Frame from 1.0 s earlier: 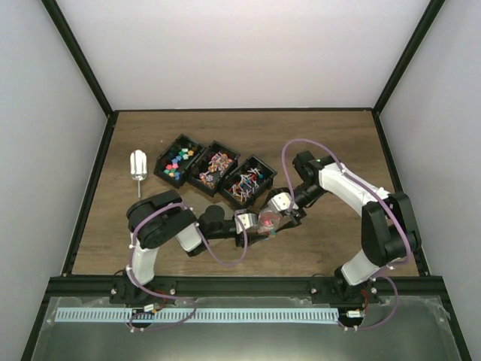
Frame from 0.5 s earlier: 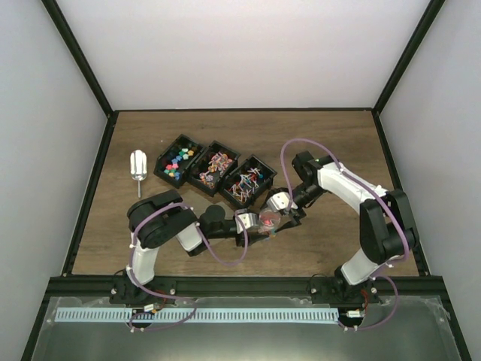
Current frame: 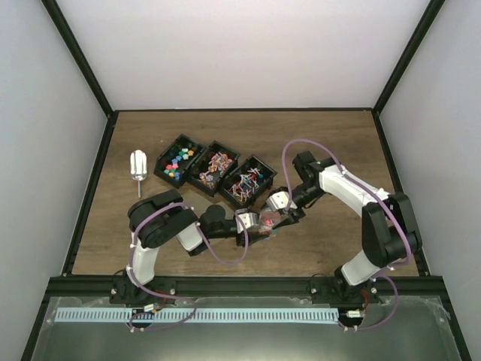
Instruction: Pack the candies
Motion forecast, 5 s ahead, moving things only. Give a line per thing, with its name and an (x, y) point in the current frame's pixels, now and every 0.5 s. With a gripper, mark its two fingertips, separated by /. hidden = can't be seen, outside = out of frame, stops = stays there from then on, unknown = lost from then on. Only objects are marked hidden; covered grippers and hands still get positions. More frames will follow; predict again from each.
robot's right gripper: (273, 229)/(262, 210) (271, 230)/(266, 210) (271, 234)/(268, 206) (277, 229)/(267, 202) (276, 224)/(267, 205) (273, 223)/(268, 204) (271, 223)/(271, 203) (275, 226)/(273, 198) (282, 227)/(271, 201) stops

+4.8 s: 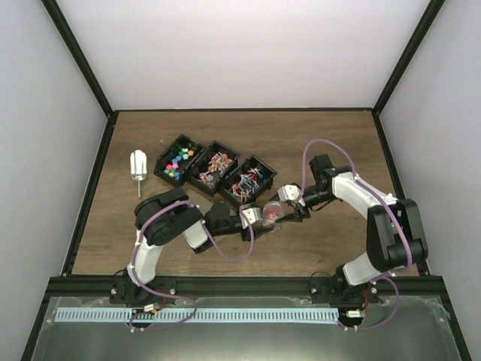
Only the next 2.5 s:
robot's left gripper: (268, 211)/(273, 227) (268, 211)/(273, 227) (268, 209)/(274, 228) (260, 210)/(268, 236) (249, 211)/(257, 238) (207, 136)/(229, 152)
robot's right gripper: (276, 222)/(270, 203) (273, 221)/(273, 202) (273, 228)/(274, 201) (274, 229)/(275, 200) (273, 225)/(275, 196) (280, 160)/(295, 140)

